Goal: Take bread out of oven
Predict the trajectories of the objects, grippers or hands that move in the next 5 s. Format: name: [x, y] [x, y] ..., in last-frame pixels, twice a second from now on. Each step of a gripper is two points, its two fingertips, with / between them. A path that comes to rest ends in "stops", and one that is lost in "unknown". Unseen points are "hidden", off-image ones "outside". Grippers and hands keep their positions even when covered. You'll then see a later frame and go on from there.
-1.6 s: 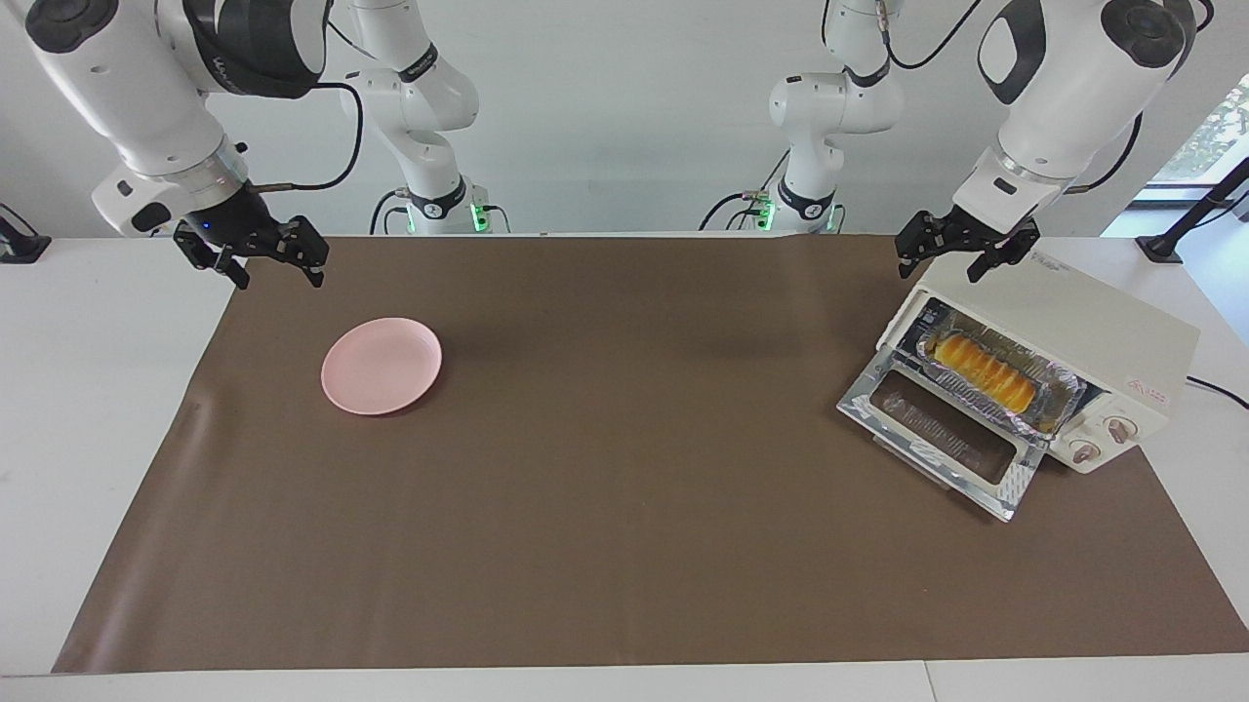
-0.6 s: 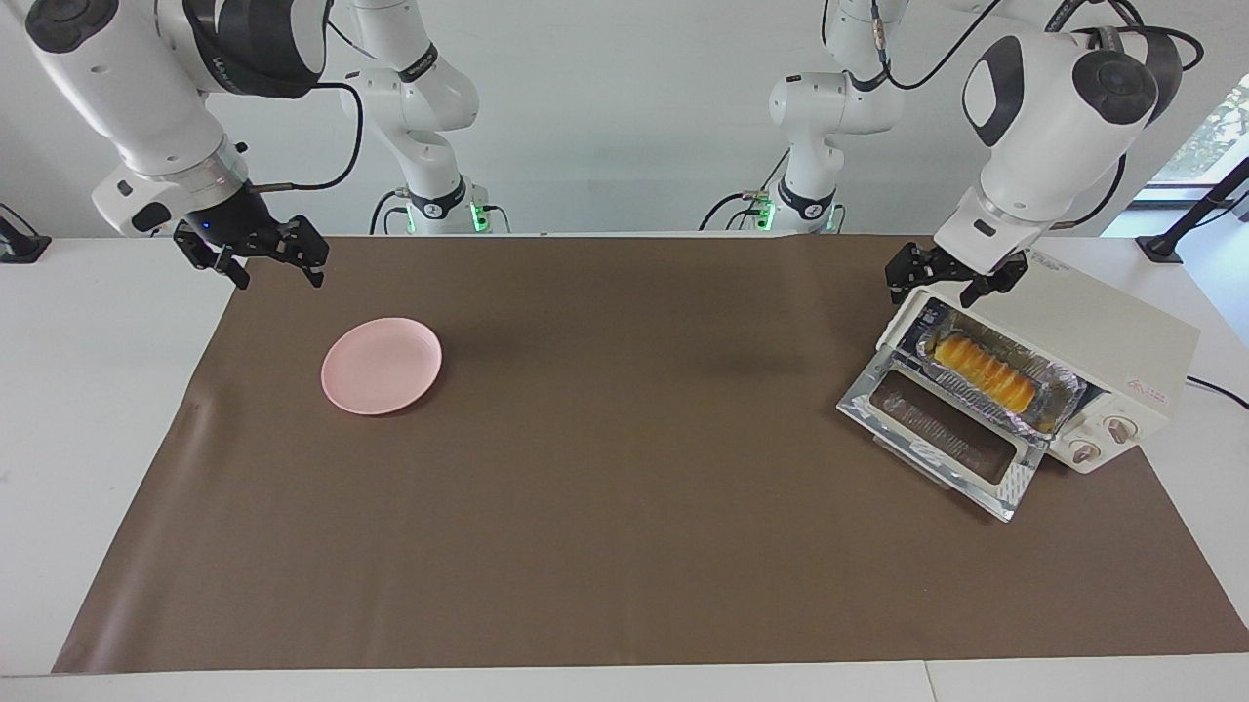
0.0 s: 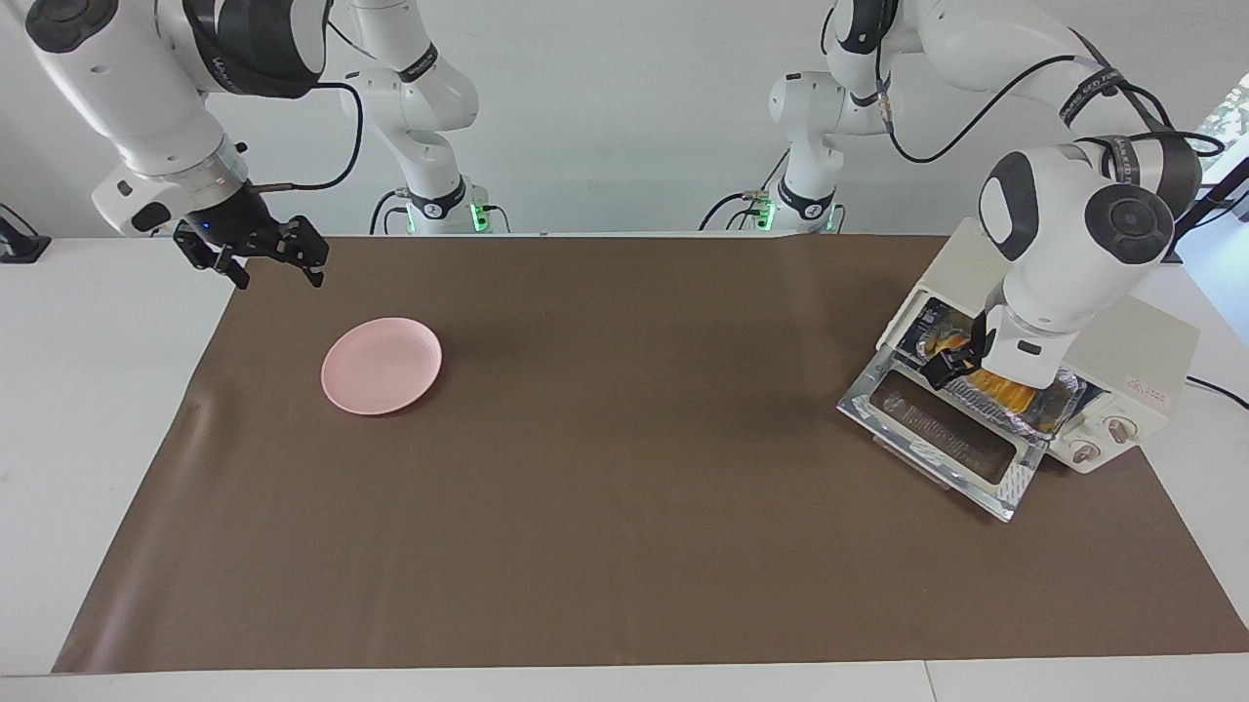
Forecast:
foil tray: [989, 372] [989, 372] [989, 372] [989, 372] [989, 372] [989, 372] [992, 378] [986, 385] [938, 395] [855, 403] [762, 394]
yellow ridged bread loaf: [984, 372] [984, 372] [984, 372] [984, 372] [984, 372] [984, 372] [980, 379] [970, 388] [921, 397] [839, 402] [749, 393]
robot's left gripper: [939, 382]/[997, 361] [950, 414]/[996, 378] [947, 429]/[985, 389] [950, 428]/[988, 389] [950, 430]/[987, 390] [949, 432]/[985, 393] [957, 422]/[973, 405] [961, 416]/[962, 415] [915, 429]/[916, 428] [823, 434]/[824, 434] [709, 410]/[710, 409]

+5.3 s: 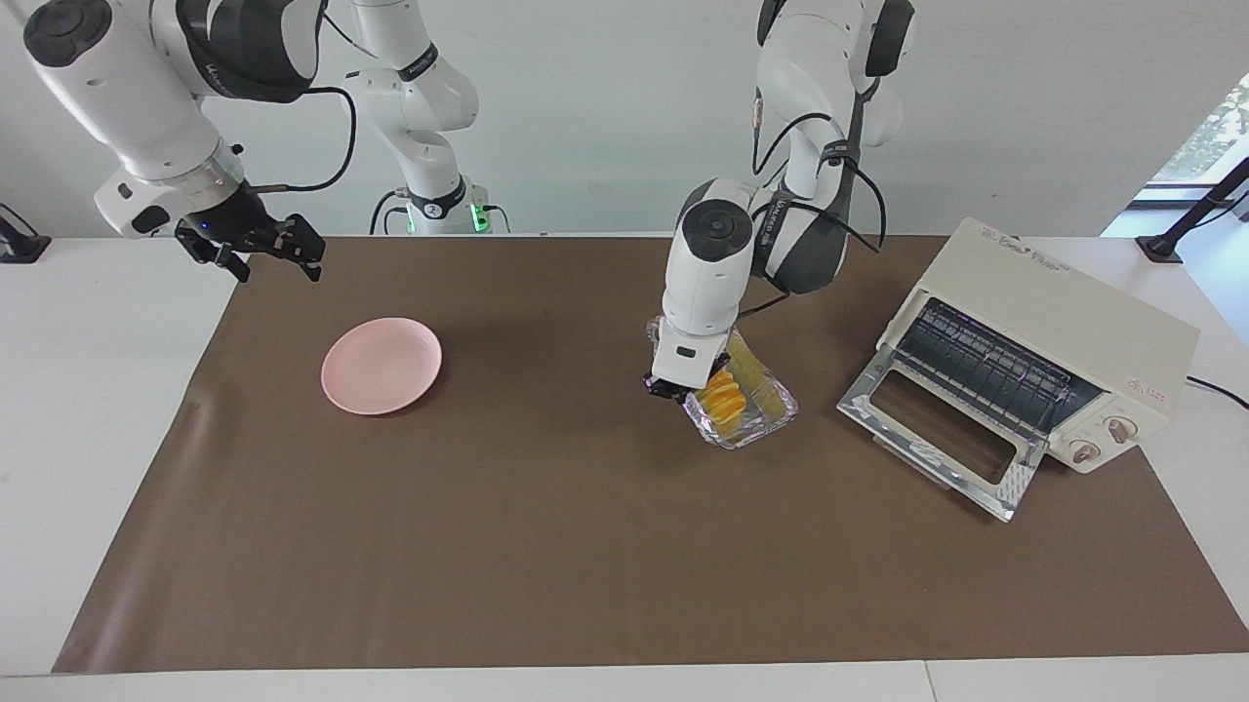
foil tray: [720, 382] [672, 373] [629, 376] [587, 367] stops
yellow ridged bread loaf: [710, 384] [663, 374] [622, 374] [581, 367] stops
robot's left gripper: [681, 400]/[682, 400] [638, 388]/[639, 387] [585, 383]/[586, 383] [551, 374]/[552, 374] [539, 372]/[540, 372] [524, 375]/[557, 372] [549, 394]/[603, 383] [658, 392]/[719, 381] [828, 387]/[892, 380] [899, 354]/[958, 342] [930, 291]/[995, 292]
robot's right gripper: [247, 276]/[313, 276] [247, 276]/[314, 276] [248, 277]/[314, 277] [244, 277]/[309, 278] [246, 279]/[311, 280] [247, 280]/[312, 279] [241, 284]/[308, 281] [266, 291]/[337, 284] [378, 343]/[442, 328] [464, 380]/[520, 368] [492, 394]/[544, 384]

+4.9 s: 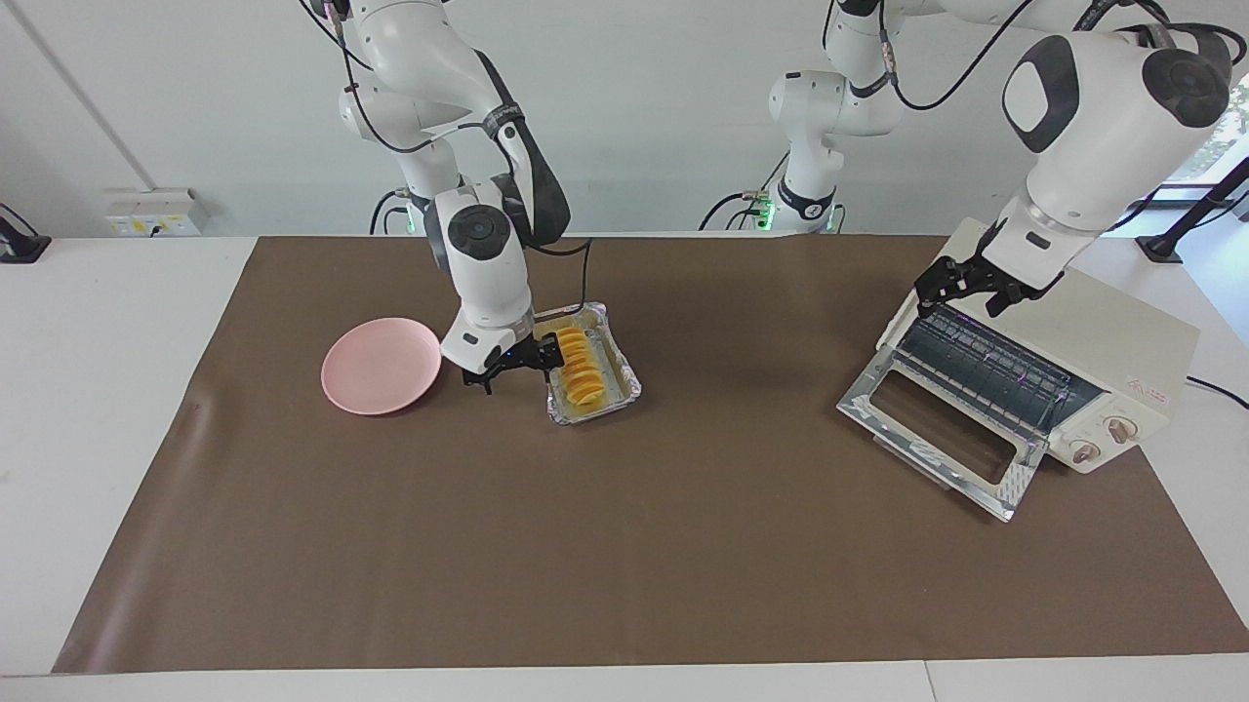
foil tray: [582, 363] [582, 363] [582, 363] [576, 370] [530, 393] [411, 427] [316, 454] [339, 459] [347, 467] stops
yellow ridged bread loaf: [578, 367] [578, 367] [578, 367] [572, 374] [527, 394] [414, 428] [325, 455] [347, 458] [355, 465] stops
robot's left gripper: [931, 300]/[995, 300] [914, 266]/[981, 270] [911, 259]/[978, 264] [906, 269]/[972, 275] stops
robot's right gripper: [491, 393]/[544, 383] [507, 396]/[557, 385] [521, 393]/[552, 387] [543, 389]/[544, 388] [472, 414]/[473, 414] [345, 457]/[346, 457] [275, 468]/[276, 467] [301, 472]/[302, 472] [310, 479]/[311, 479] [297, 480]/[325, 476] [308, 481]/[366, 473]

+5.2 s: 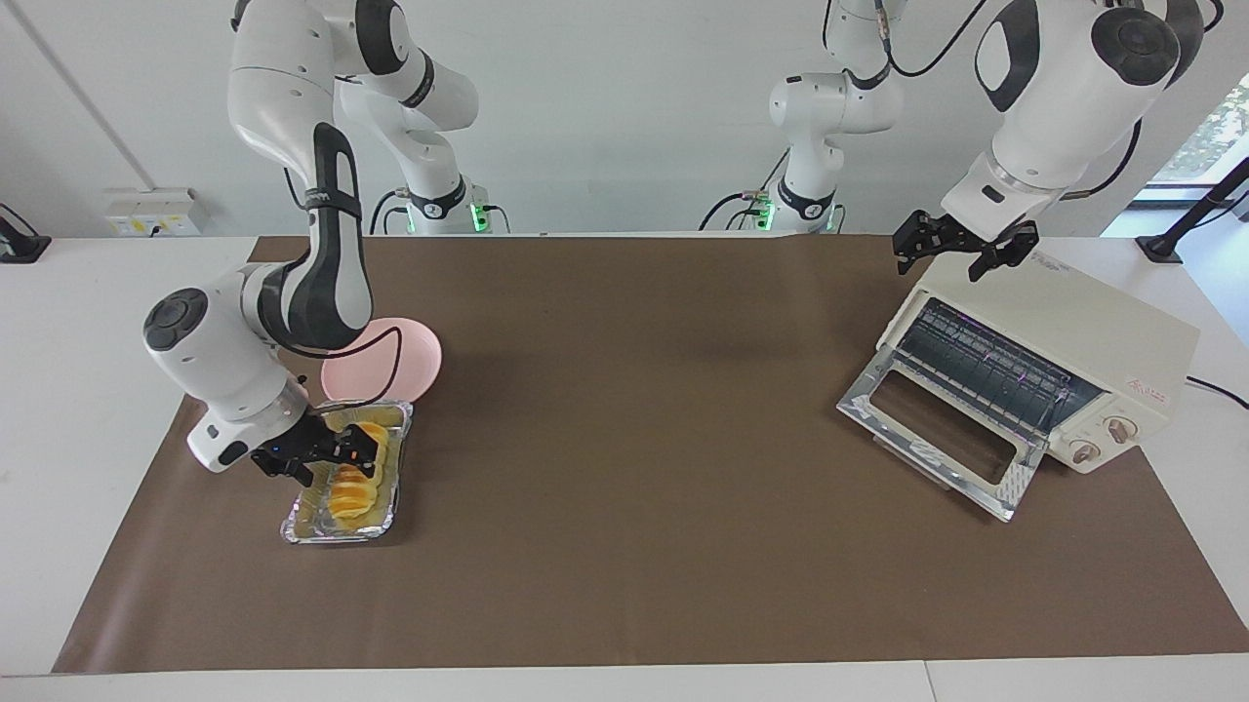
yellow ridged bread loaf: [359, 472] [359, 472] [361, 469] [355, 443] [361, 363] [374, 320] [380, 331] [383, 349] [391, 359] stops
robot's right gripper: [317, 480]/[375, 473] [326, 478]/[381, 473] [346, 478]/[367, 475] [347, 449]/[353, 448] [349, 346]/[354, 346] [371, 328]/[375, 327] [377, 341]/[381, 341] [377, 362]/[381, 362] [382, 364]/[392, 363] [357, 360]/[404, 356] [302, 333]/[362, 328]

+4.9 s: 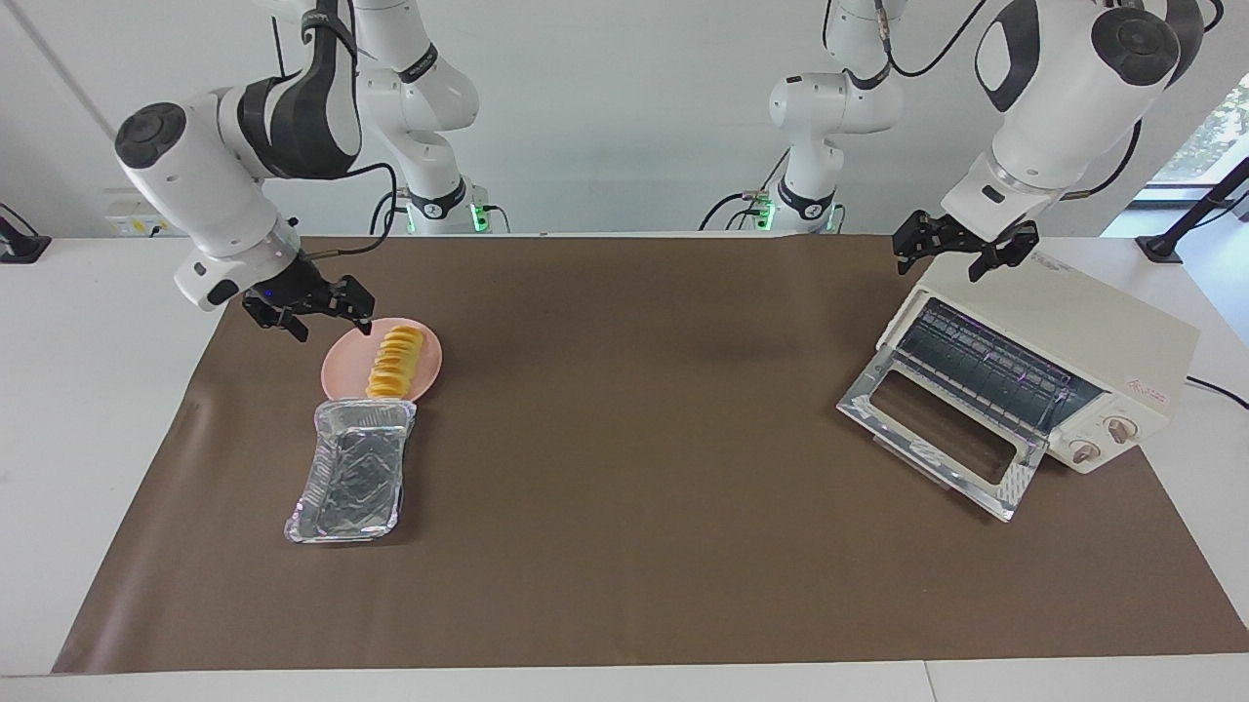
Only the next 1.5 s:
robot's right gripper: [309, 338]/[368, 332] [242, 273]/[313, 269] [240, 256]/[311, 253] [234, 258]/[305, 255]

